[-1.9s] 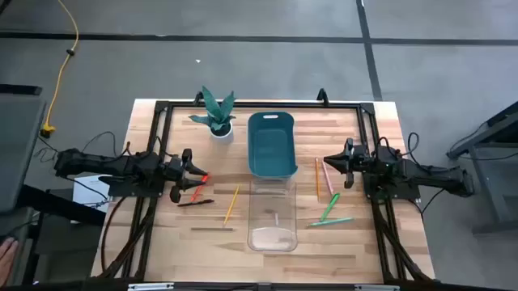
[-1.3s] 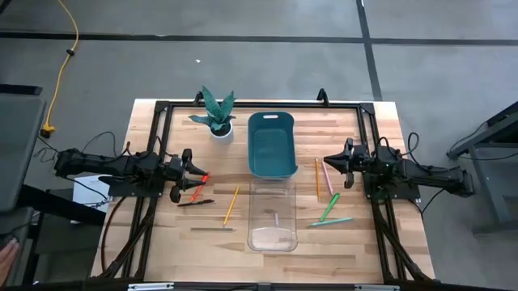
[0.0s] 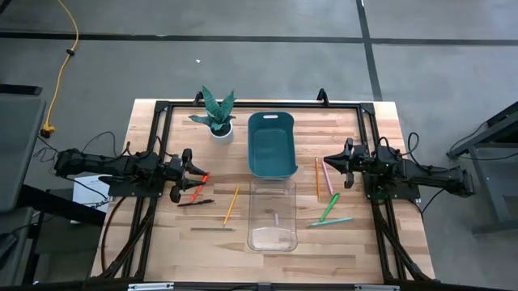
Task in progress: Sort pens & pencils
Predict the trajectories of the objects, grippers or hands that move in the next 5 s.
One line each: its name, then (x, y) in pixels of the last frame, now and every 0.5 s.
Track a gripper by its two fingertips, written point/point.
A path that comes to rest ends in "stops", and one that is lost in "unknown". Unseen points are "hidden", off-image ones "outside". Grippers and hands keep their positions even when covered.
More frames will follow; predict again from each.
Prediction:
robot's left gripper: (207, 176)/(206, 184) (207, 176)/(206, 184) (203, 160)/(201, 166) (179, 136)/(176, 142) (173, 127)/(171, 134) (168, 121)/(168, 126) (181, 130)/(182, 138) (188, 147)/(189, 155) (192, 156)/(193, 164) stops
robot's right gripper: (323, 159)/(323, 158) (323, 159)/(323, 158) (323, 159)/(323, 158) (335, 144)/(335, 144) (349, 124)/(348, 124) (350, 122)/(350, 121) (315, 143)/(315, 142) (312, 163)/(313, 162) (322, 172)/(323, 172) (323, 184)/(331, 182) (326, 175)/(333, 174)

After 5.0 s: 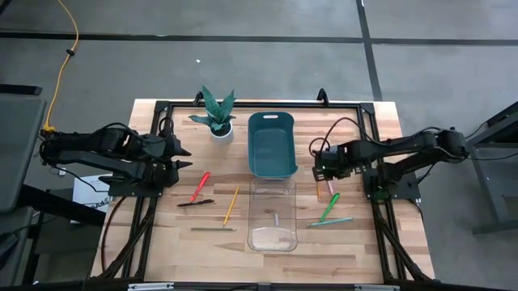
pink pen: (328, 178) (328, 178) (328, 178) (328, 178) (327, 178) (327, 176) (326, 171) (322, 156) (309, 141) (288, 153) (277, 180)
robot's right gripper: (326, 175)/(333, 174) (323, 173)/(329, 171) (321, 176)/(327, 174) (323, 176)/(329, 174) (324, 175)/(327, 175) (325, 175)/(326, 175) (323, 168)/(324, 168) (321, 153)/(321, 153) (306, 137)/(306, 137) (285, 152)/(285, 151) (274, 179)/(274, 179)

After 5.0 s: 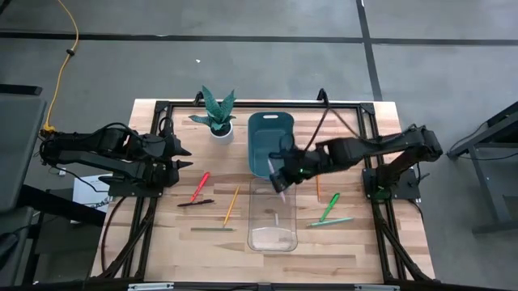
pink pen: (277, 180) (273, 209) (272, 220) stops
robot's left gripper: (191, 155)/(192, 163) (189, 162)/(189, 169) (186, 162)/(187, 170) (186, 162)/(187, 170) (186, 162)/(187, 169) (187, 160)/(187, 168) (186, 163)/(186, 171) (186, 170)/(185, 178) stops
robot's right gripper: (274, 179)/(274, 179) (271, 209)/(271, 209) (272, 214)/(273, 214) (273, 214)/(277, 212) (291, 189)/(295, 187) (320, 191)/(325, 190) (328, 213)/(333, 213) (330, 193)/(334, 195) (331, 198)/(335, 200) (331, 202)/(335, 204) (327, 205)/(331, 207)

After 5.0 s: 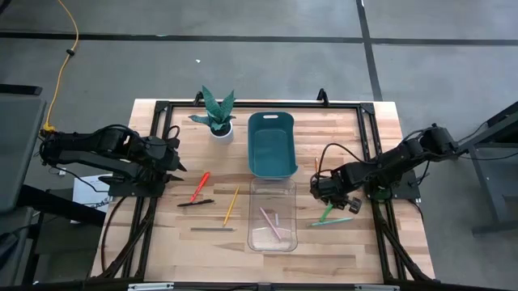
robot's right gripper: (327, 205)/(331, 207) (327, 205)/(332, 207) (327, 205)/(331, 207) (328, 203)/(332, 205) (338, 192)/(342, 195) (330, 195)/(334, 197) (327, 203)/(331, 205) (325, 205)/(329, 207) (320, 204)/(324, 206) (304, 171)/(308, 173) (337, 179)/(343, 181)

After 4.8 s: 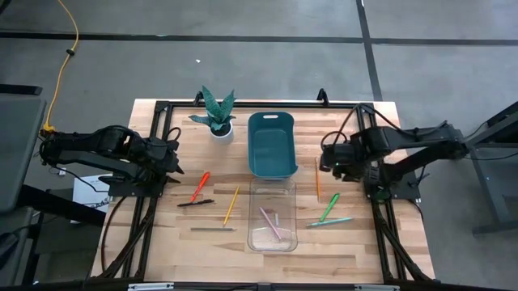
robot's right gripper: (336, 178)/(341, 180) (331, 186)/(336, 190) (331, 200)/(337, 203) (326, 205)/(332, 208) (327, 207)/(333, 209) (326, 204)/(332, 207) stops

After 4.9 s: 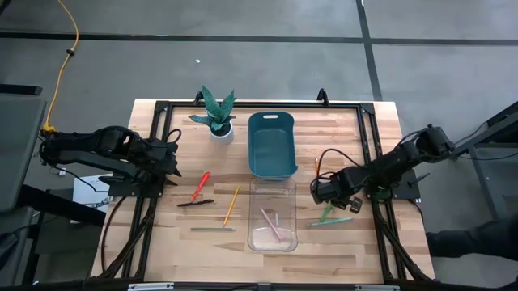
bright green pen: (329, 207) (327, 208) (325, 209) (324, 209) (324, 208) (327, 203) (326, 195) (323, 187) (316, 182) (306, 187) (296, 199)
robot's left gripper: (180, 177)/(177, 185) (180, 177)/(177, 185) (181, 177)/(178, 185) (181, 177)/(178, 185) (181, 177)/(178, 185) (182, 177)/(178, 185) (183, 177)/(180, 185) (186, 177)/(183, 185) (197, 173)/(194, 181) (201, 171)/(198, 178) (201, 170)/(199, 178)
robot's right gripper: (328, 202)/(333, 205) (325, 204)/(330, 206) (326, 204)/(328, 205) (326, 205)/(328, 205) (324, 204)/(326, 205) (327, 197)/(329, 198) (327, 191)/(329, 192) (324, 182)/(326, 183) (314, 176)/(315, 177) (304, 176)/(305, 176) (294, 193)/(294, 193)

